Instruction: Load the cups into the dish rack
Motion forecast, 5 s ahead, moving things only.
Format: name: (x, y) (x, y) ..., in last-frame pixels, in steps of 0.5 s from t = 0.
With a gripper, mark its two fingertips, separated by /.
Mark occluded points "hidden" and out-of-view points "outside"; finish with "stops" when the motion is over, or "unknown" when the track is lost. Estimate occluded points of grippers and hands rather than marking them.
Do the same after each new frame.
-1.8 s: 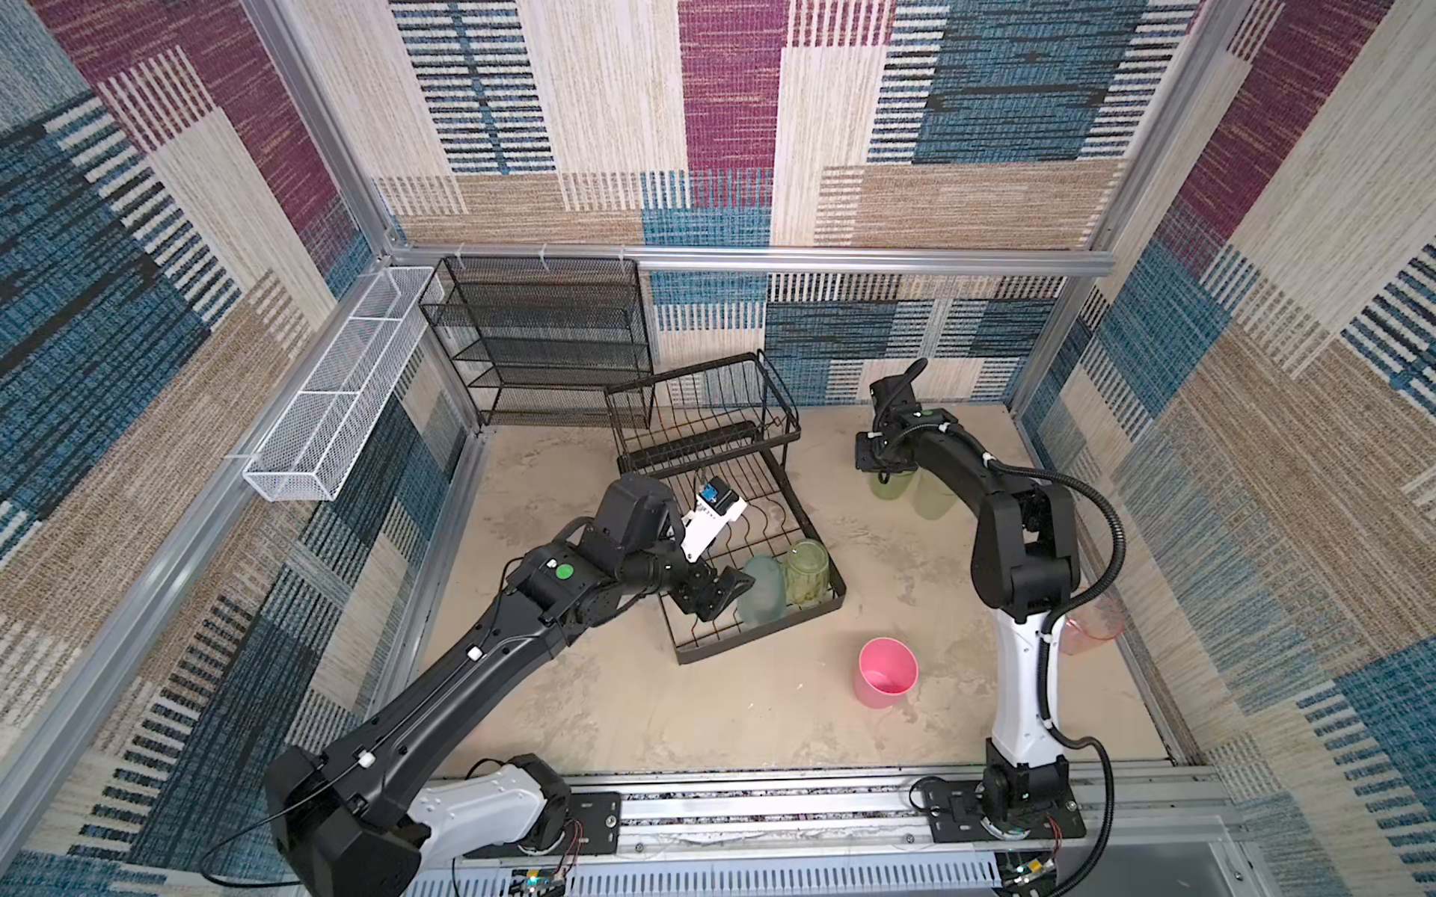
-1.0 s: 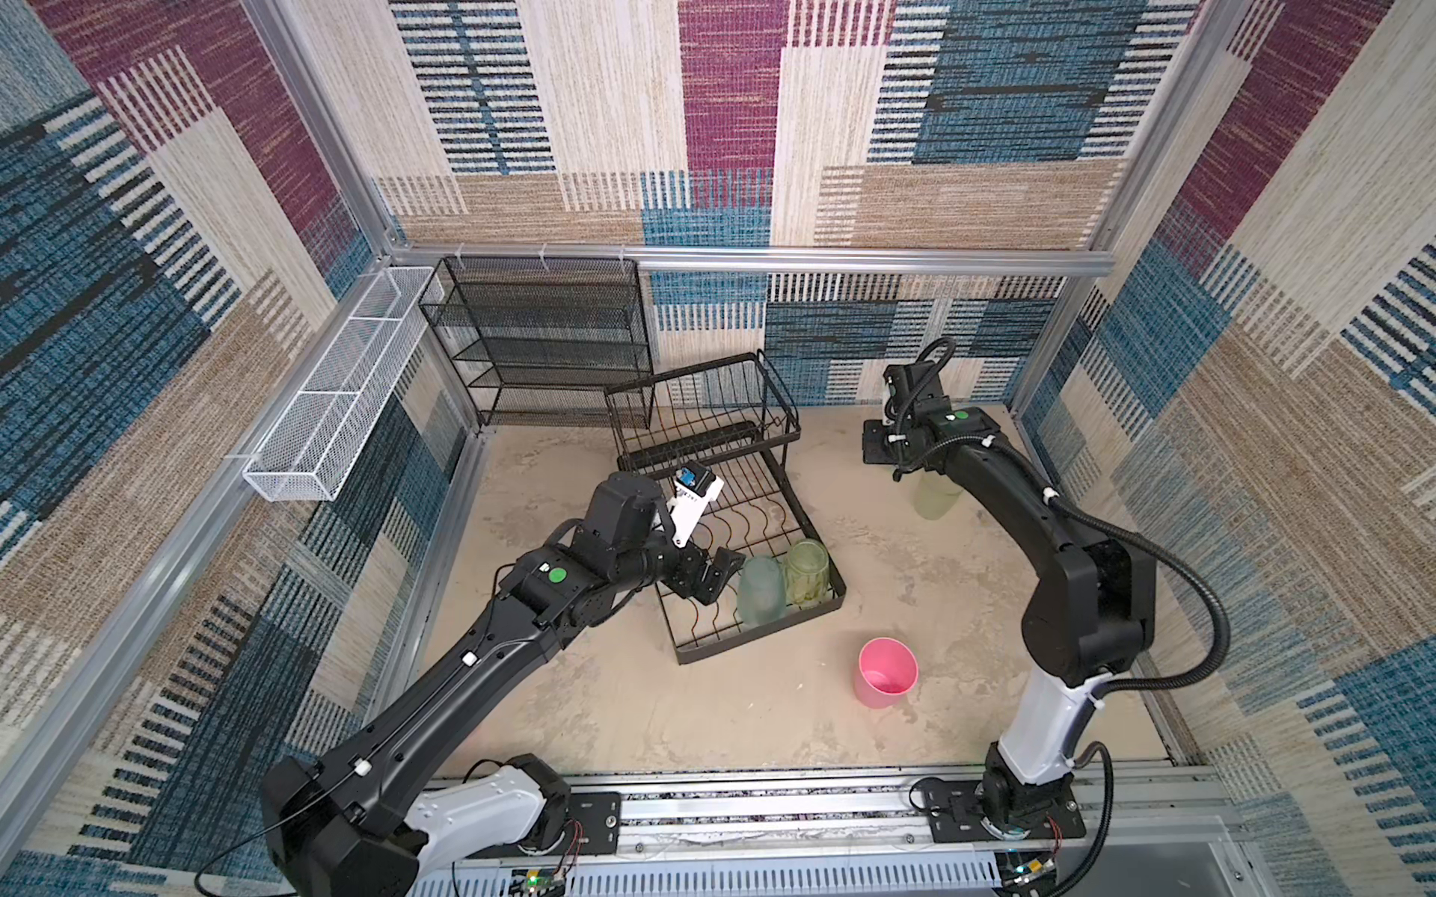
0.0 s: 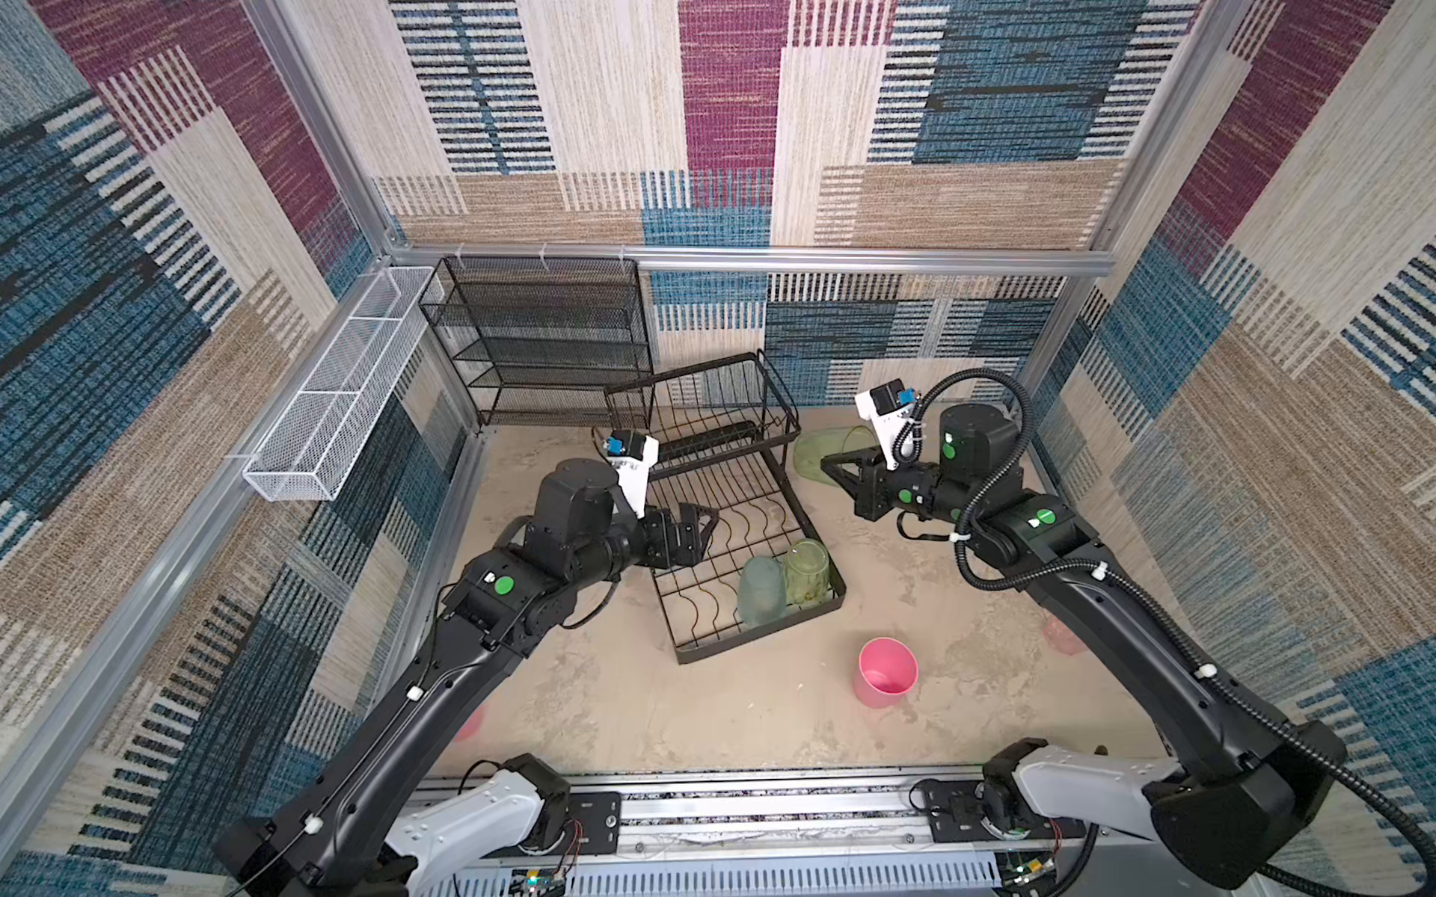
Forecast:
translucent green cup: (830, 453) (829, 400) (813, 380) (802, 380) (802, 376) (802, 374) (797, 380) (786, 388) (776, 387) (770, 379) (768, 373)
robot's left gripper: (659, 511)/(718, 516) (714, 416)/(753, 435) (736, 389)/(757, 418) (755, 384)/(769, 417) (773, 383)/(786, 417) (771, 374)/(785, 412) (753, 376)/(770, 416) (760, 382)/(770, 423) (768, 382)/(773, 420) (771, 372)/(773, 405) (771, 371)/(773, 404)
robot's right gripper: (822, 464)/(825, 462) (831, 411)/(832, 409) (822, 399)/(823, 397) (815, 400)/(815, 398) (817, 396)/(817, 393) (818, 393)/(818, 390) (815, 405)/(814, 403) (805, 411)/(804, 408) (795, 407)/(794, 405) (792, 400)/(791, 397) (789, 391)/(788, 388)

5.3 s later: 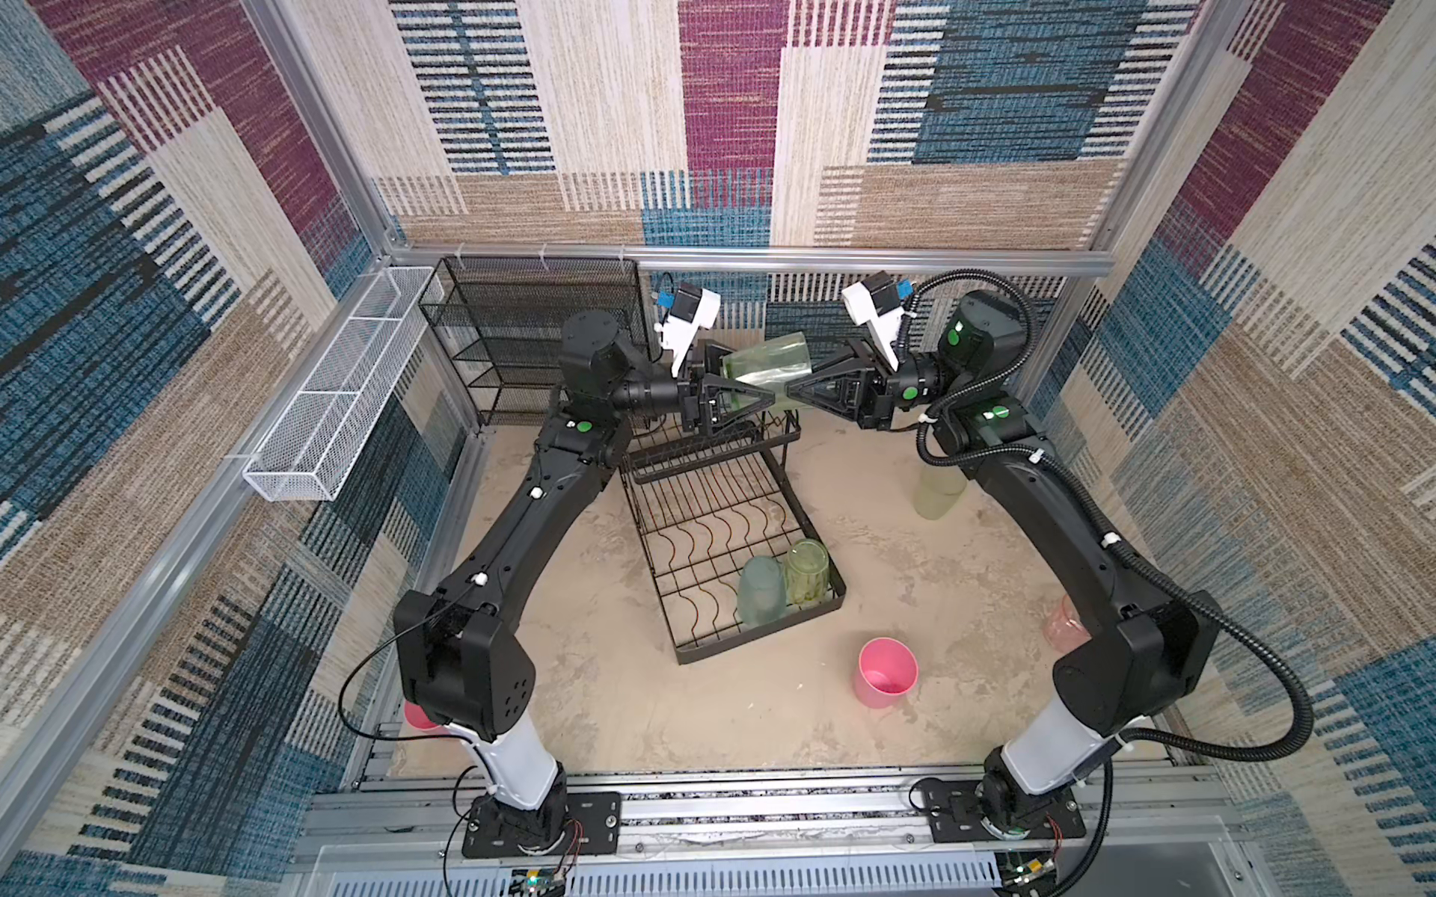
translucent green cup: (767, 370) (758, 370) (738, 388) (711, 451) (704, 520) (703, 579) (705, 597) stops
robot's left gripper: (770, 369)/(774, 397) (756, 369)/(763, 396) (727, 384)/(745, 403) (691, 455)/(719, 474) (679, 529)/(715, 549) (669, 572)/(710, 594) (675, 586)/(715, 611) (678, 596)/(718, 619) stops
robot's right gripper: (788, 390)/(786, 384) (789, 395)/(781, 372) (817, 374)/(819, 354) (847, 376)/(871, 369) (871, 418)/(902, 418) (876, 439)/(907, 440) (873, 451)/(904, 452) (870, 457)/(901, 458) stops

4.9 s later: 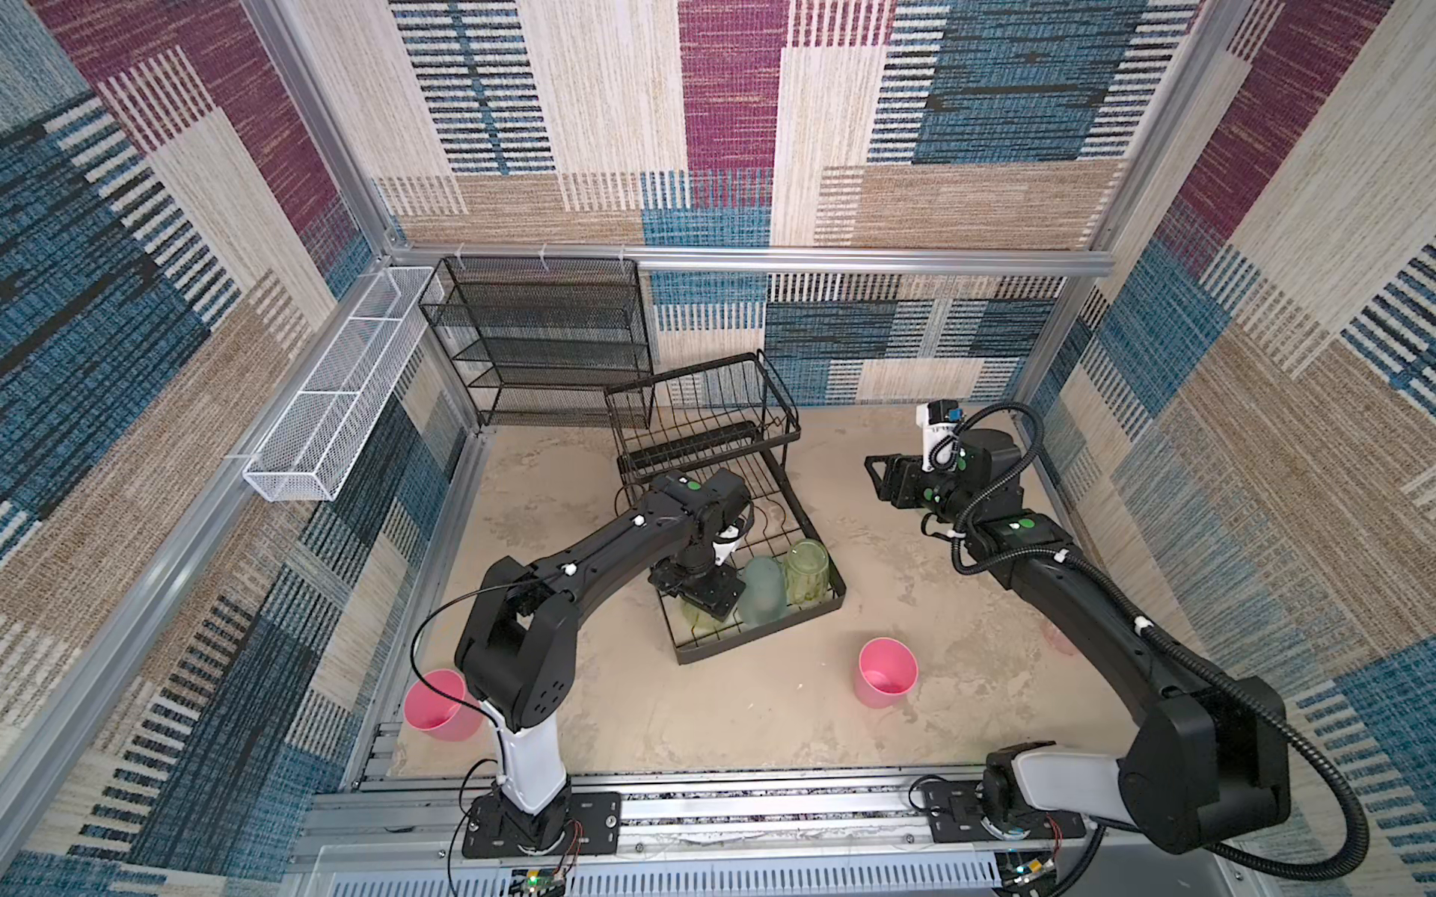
robot's left gripper: (679, 595)/(724, 619) (676, 580)/(723, 605) (674, 568)/(722, 591) (675, 565)/(721, 587) (655, 572)/(702, 593) (629, 578)/(677, 598) (627, 573)/(677, 591) (583, 600)/(638, 612) (493, 637)/(554, 612) (448, 689)/(485, 642) (443, 696)/(468, 655)
robot's right gripper: (867, 461)/(901, 461) (866, 461)/(902, 461) (865, 459)/(901, 459) (867, 456)/(903, 456) (865, 457)/(901, 457) (863, 457)/(899, 457) (859, 457)/(895, 456) (844, 476)/(882, 474) (841, 489)/(879, 487) (838, 490)/(874, 487) (826, 485)/(862, 478)

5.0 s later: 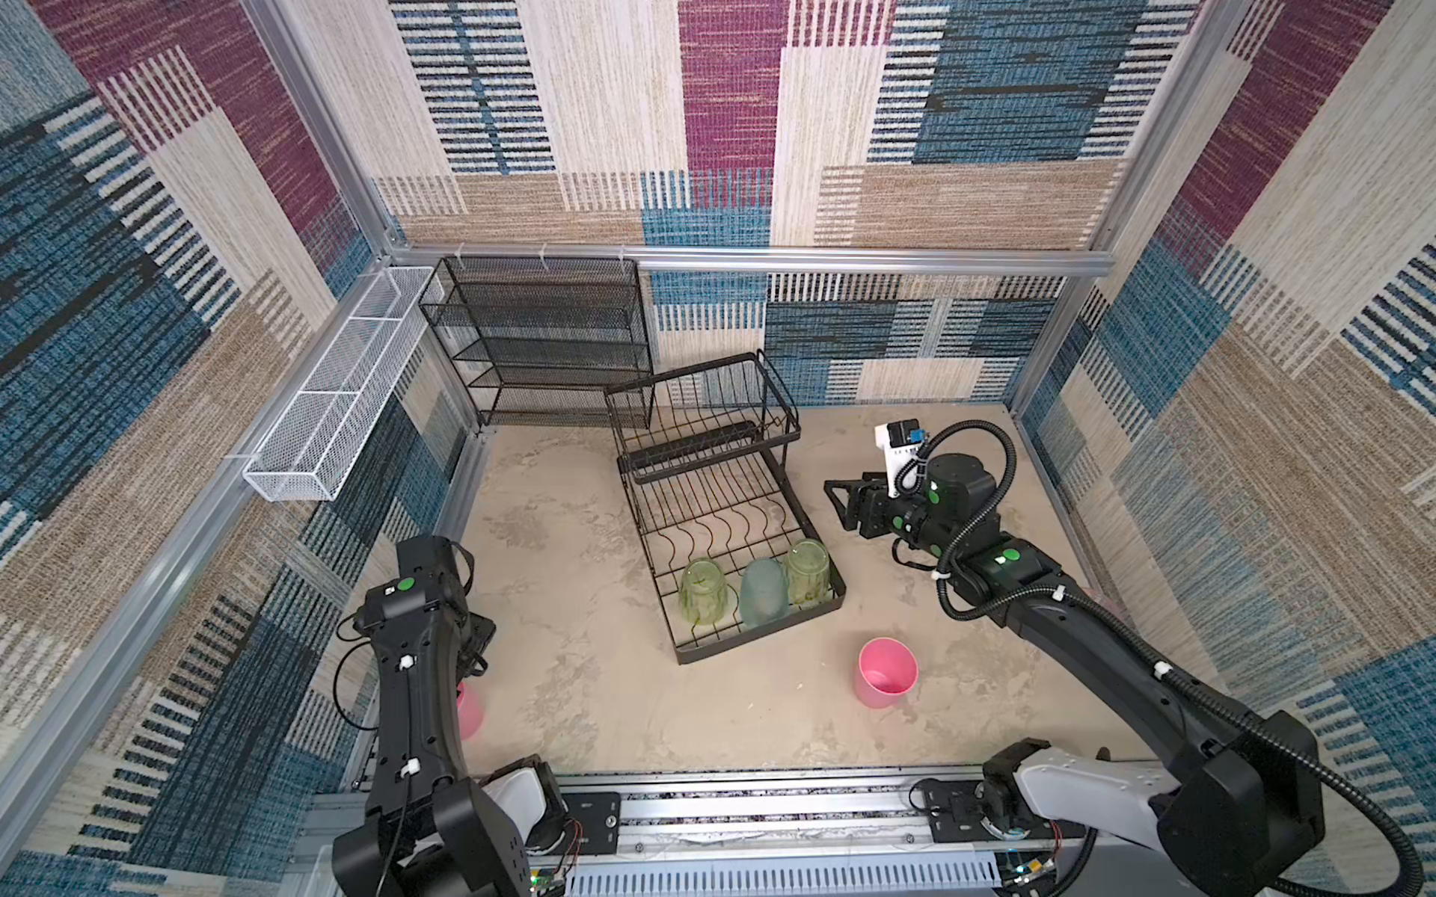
opaque pink cup: (444, 706) (444, 706) (446, 704) (479, 668) (578, 598) (690, 530) (766, 474) (824, 425) (865, 406) (885, 408) (902, 405)
robot's left gripper: (443, 696)/(468, 655) (450, 699)/(465, 674) (459, 682)/(460, 680) (496, 642)/(498, 639) (573, 576)/(576, 574) (697, 516)/(699, 515) (778, 452)/(780, 452) (823, 406)/(824, 405) (857, 396)/(859, 395) (879, 404)/(881, 402) (873, 415)/(890, 403)
robot's right gripper: (826, 485)/(862, 478) (831, 490)/(867, 482) (836, 487)/(874, 480) (834, 487)/(871, 483) (830, 483)/(866, 482) (826, 464)/(860, 464) (850, 422)/(875, 434) (887, 387)/(894, 414) (892, 377)/(886, 412) (896, 377)/(889, 411) (911, 374)/(909, 402)

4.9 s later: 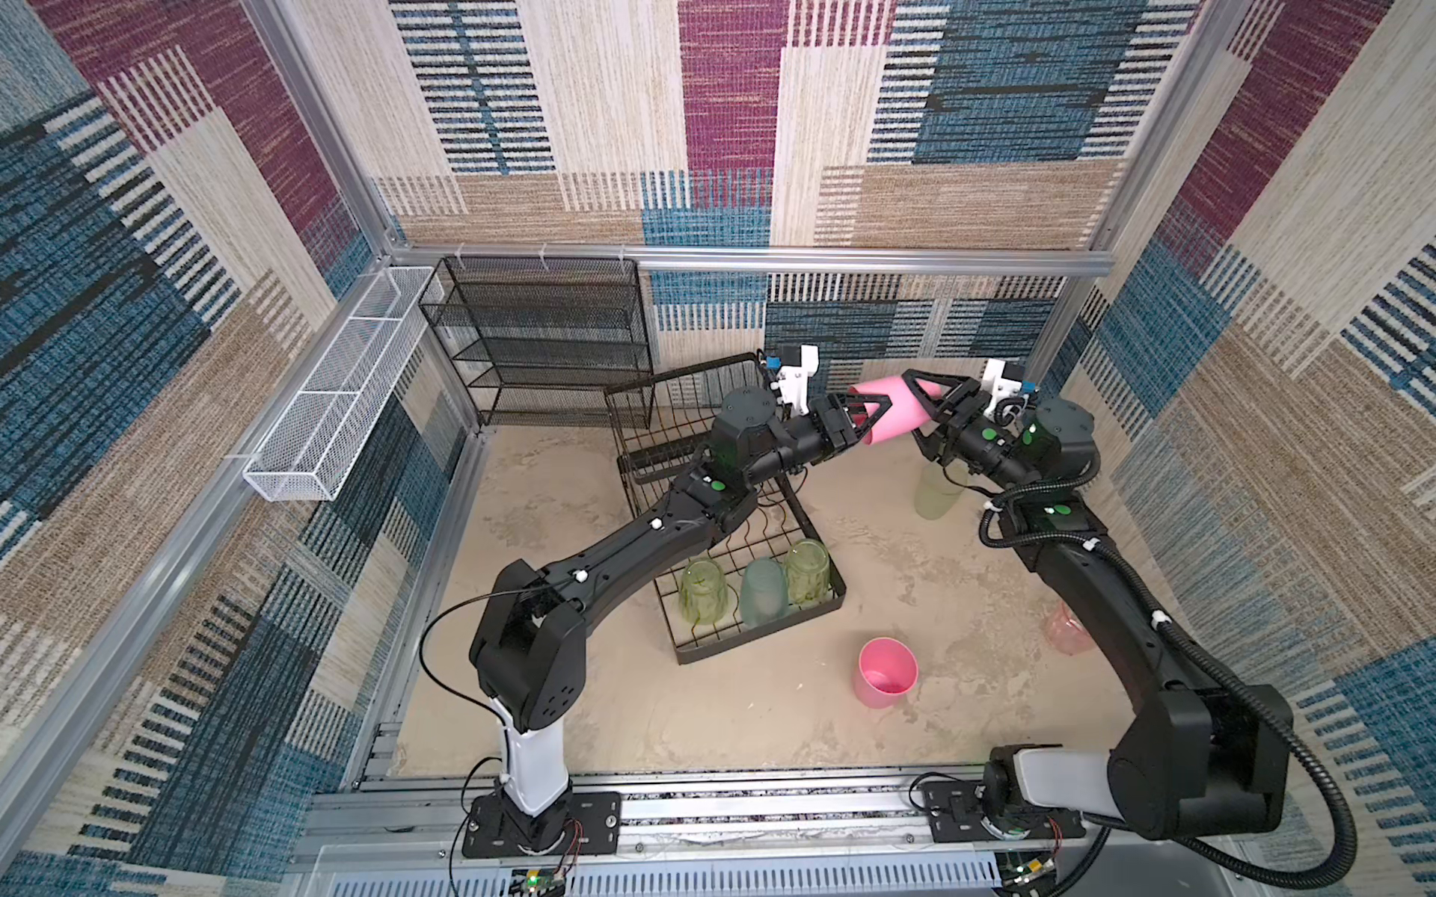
opaque pink cup: (893, 406) (927, 404) (880, 451) (823, 478) (794, 495) (782, 496) (775, 503) (772, 509) stops
robot's left gripper: (878, 410)/(890, 401) (836, 438)/(870, 426) (696, 454)/(747, 451) (600, 492)/(657, 489) (586, 505)/(642, 509) stops
robot's right gripper: (907, 374)/(902, 403) (936, 371)/(950, 392) (873, 425)/(905, 432) (808, 461)/(845, 459) (778, 480)/(815, 474) (764, 483)/(801, 477) (758, 491)/(795, 485) (756, 492)/(793, 487) (755, 496)/(795, 492) (750, 493)/(796, 488) (750, 481)/(802, 476)

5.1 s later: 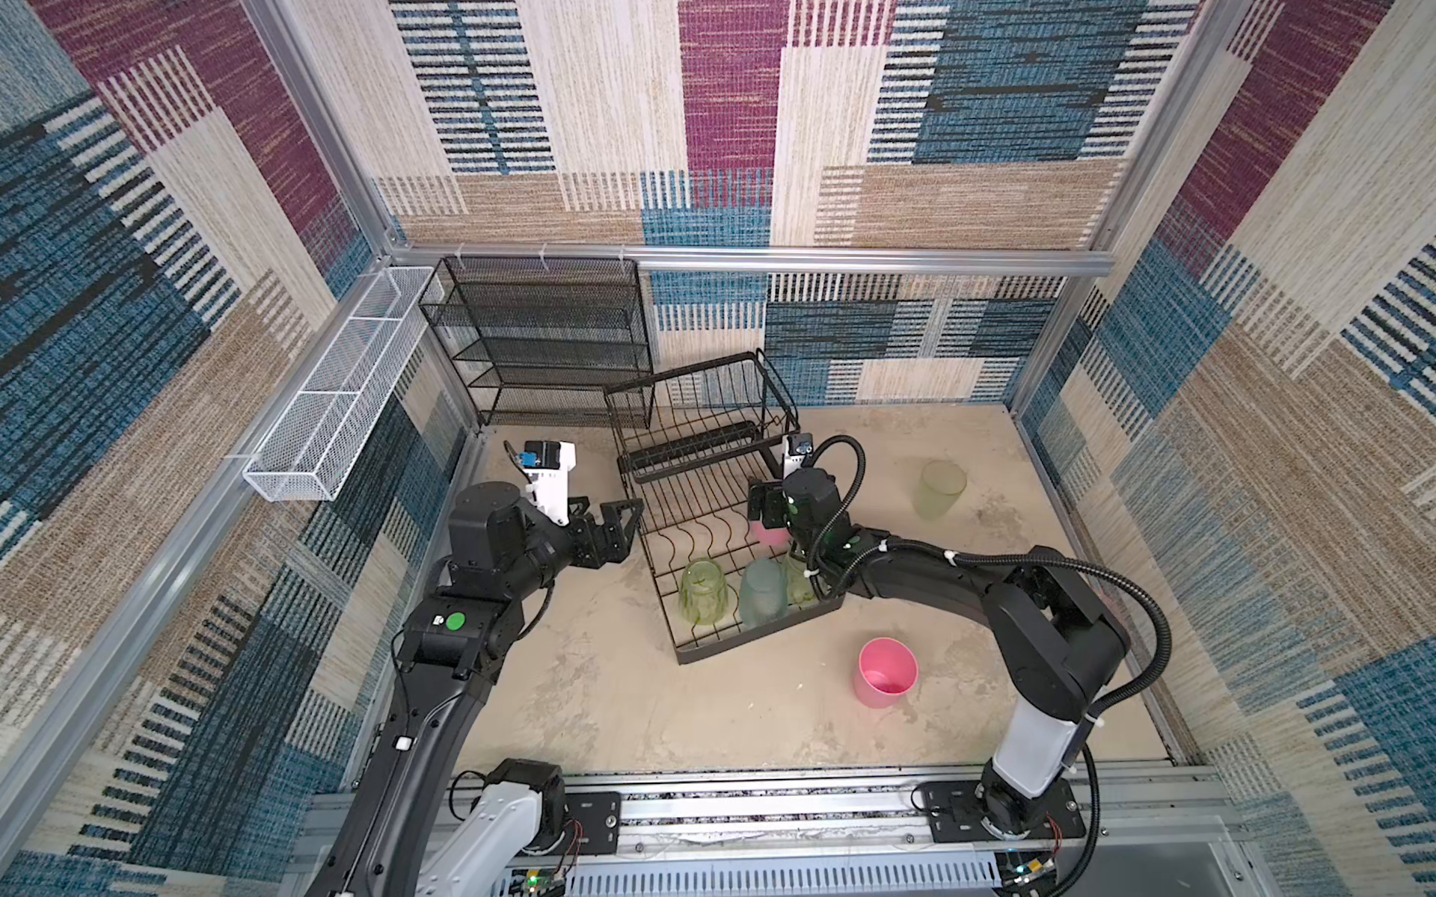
translucent pale green cup: (938, 487) (938, 487) (938, 487) (938, 487) (938, 487) (938, 486) (940, 479) (945, 473) hidden (891, 406) (830, 435)
robot's left gripper: (588, 501)/(640, 503) (587, 501)/(641, 503) (600, 501)/(650, 507) (667, 519)/(705, 543) (676, 523)/(713, 550) (677, 523)/(713, 550) (677, 523)/(713, 550) (676, 522)/(713, 546) (673, 522)/(713, 542) (657, 521)/(703, 536) (653, 522)/(701, 533)
robot's right gripper: (751, 480)/(803, 475) (771, 483)/(824, 479) (870, 473)/(918, 487) (905, 444)/(941, 457) (913, 463)/(943, 470) (916, 473)/(933, 477) (918, 478)/(923, 479) (927, 478)/(930, 479) (937, 459)/(940, 460) (887, 402)/(890, 402) (839, 440)/(841, 439)

